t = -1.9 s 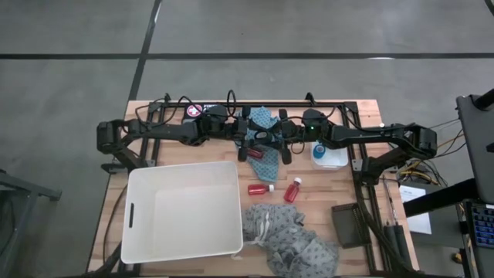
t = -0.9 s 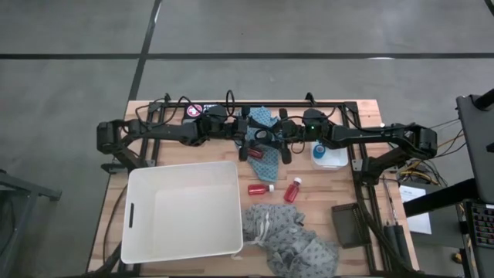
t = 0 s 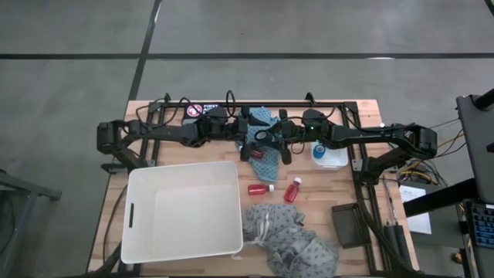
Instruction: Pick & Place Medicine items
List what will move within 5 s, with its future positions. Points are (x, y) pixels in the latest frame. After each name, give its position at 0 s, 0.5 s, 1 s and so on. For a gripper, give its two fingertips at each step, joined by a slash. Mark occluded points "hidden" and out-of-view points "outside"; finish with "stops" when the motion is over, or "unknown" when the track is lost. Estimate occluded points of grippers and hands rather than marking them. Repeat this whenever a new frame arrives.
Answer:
dark green jar: (262, 136) (262, 136) (269, 134) (304, 134) hidden hidden hidden hidden hidden hidden hidden
robot's left gripper: (270, 126)/(270, 143) (268, 119)/(271, 140) (268, 120)/(270, 143) (263, 118)/(265, 142) (253, 105)/(257, 129) (235, 99)/(240, 124) (235, 101)/(240, 125) (236, 104)/(239, 128) (235, 105)/(239, 128) (235, 109)/(237, 133) (234, 110)/(237, 133)
robot's right gripper: (260, 143)/(260, 134) (260, 143)/(260, 134) (265, 142)/(265, 134) (302, 139)/(307, 133) (322, 146)/(328, 141) (326, 150)/(332, 146) stops

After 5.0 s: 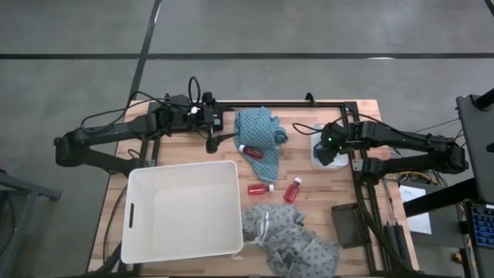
robot's right gripper: (325, 151)/(333, 145) (329, 155)/(338, 149) (316, 147)/(324, 141) (296, 142)/(302, 134) (282, 145)/(286, 136) (265, 152)/(266, 141) (252, 159)/(252, 149) (255, 158)/(256, 148) (257, 159)/(258, 150) stops

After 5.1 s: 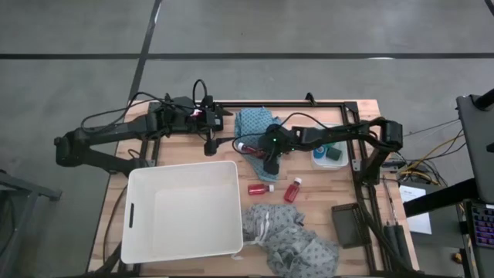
red bottle with white cap: (251, 151) (270, 157) (296, 171) (313, 185) (319, 189) (321, 190) (326, 190) stops
robot's right gripper: (257, 157)/(258, 152) (279, 164)/(279, 159) (302, 180)/(305, 175) (318, 195)/(321, 190) (323, 200)/(327, 196) (321, 200)/(326, 193) (316, 187)/(323, 180) (315, 180)/(323, 175) stops

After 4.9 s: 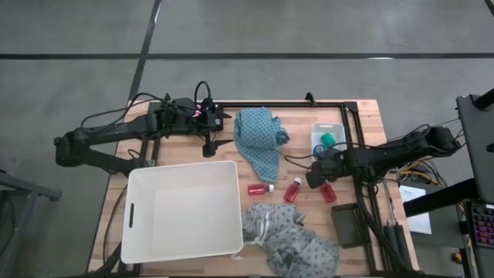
red bottle with white cap: (326, 191) (326, 191) (327, 191) (328, 192) (328, 192) (326, 191) (323, 187) (320, 182) (331, 203) (340, 221) (342, 218)
robot's right gripper: (315, 179)/(324, 176) (316, 180)/(324, 177) (316, 184)/(324, 181) (317, 183)/(325, 180) (318, 183)/(324, 181) (318, 182)/(322, 181) (315, 177)/(320, 175) (310, 172)/(315, 168) (323, 199)/(324, 193) (336, 223)/(336, 216) (338, 219)/(337, 212)

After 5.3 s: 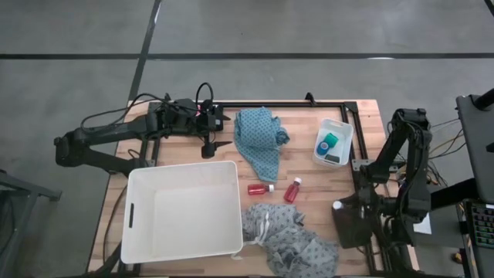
red bottle with white cap: (344, 212) (346, 215) (348, 217) (347, 216) (344, 213) (343, 213) (346, 218) (349, 223) stops
robot's right gripper: (338, 210)/(339, 203) (341, 214)/(342, 208) (344, 216)/(347, 211) (339, 211)/(341, 207) (335, 205)/(338, 200) (335, 206)/(338, 201) (338, 212)/(341, 208) (344, 222)/(347, 218) (344, 219)/(348, 215) (341, 216)/(346, 212) (340, 217)/(347, 211)

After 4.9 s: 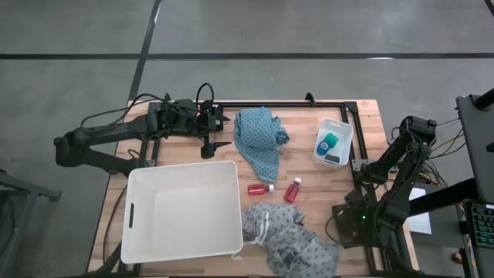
robot's right gripper: (340, 217)/(347, 211) (334, 209)/(340, 202) (320, 179)/(325, 174) (309, 176)/(314, 174) (299, 177)/(307, 179) (294, 177)/(303, 180) (291, 181)/(300, 186) (291, 179)/(300, 183) (292, 179)/(300, 183) (293, 179)/(299, 181) (300, 176)/(306, 176)

